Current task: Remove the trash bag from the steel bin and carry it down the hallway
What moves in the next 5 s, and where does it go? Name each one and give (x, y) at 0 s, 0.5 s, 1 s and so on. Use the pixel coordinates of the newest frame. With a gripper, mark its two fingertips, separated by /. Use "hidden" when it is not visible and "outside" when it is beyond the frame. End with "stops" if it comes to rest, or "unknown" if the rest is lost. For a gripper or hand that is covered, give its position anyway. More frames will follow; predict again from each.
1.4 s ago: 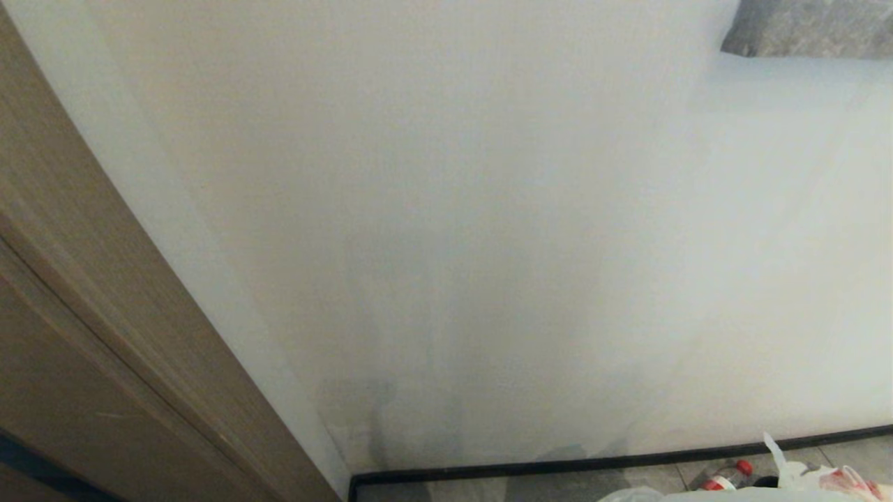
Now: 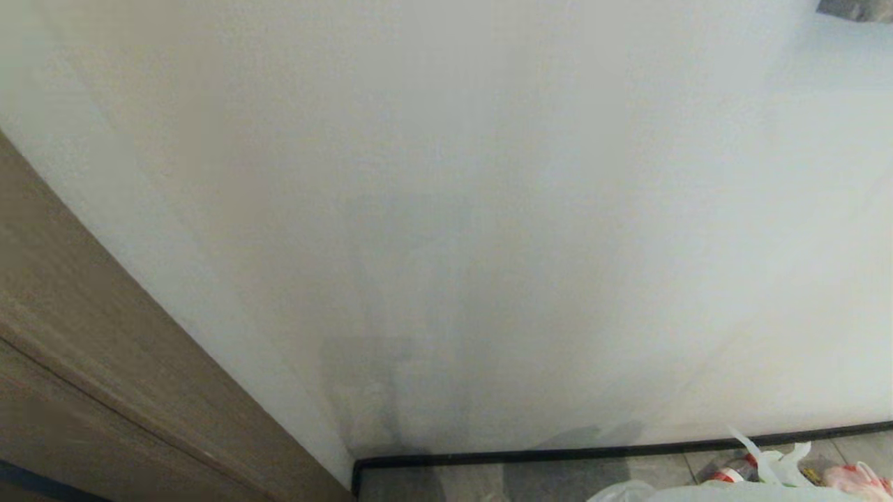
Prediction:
white plastic trash bag with green print: (734, 492) (732, 490) (730, 487) (732, 486) (742, 487) (753, 488) (763, 485) (755, 482) (740, 473) (749, 469) (713, 461)
robot's right gripper: outside outside outside outside outside outside outside (881, 484)/(883, 483) (860, 459)/(862, 457) (850, 446)/(852, 444) (804, 421)/(806, 419)

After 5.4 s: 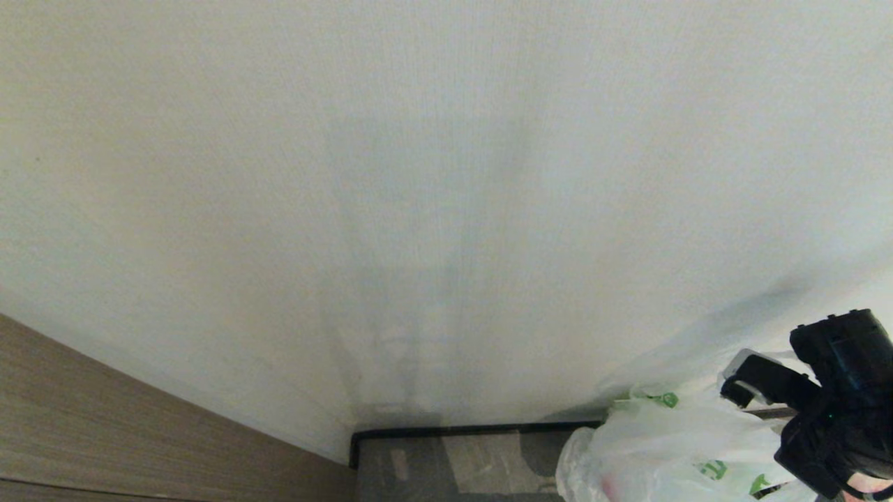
white plastic trash bag with green print: (678, 455) (668, 459) (657, 465) (646, 472) (632, 477) (627, 484) (627, 484) (627, 484) (625, 485) (620, 490) (617, 494)
robot's right gripper: (763, 400)/(764, 398) (728, 396)/(734, 389) (720, 417)/(750, 377) (792, 429)/(852, 388) (856, 413)/(858, 413) outside outside stops

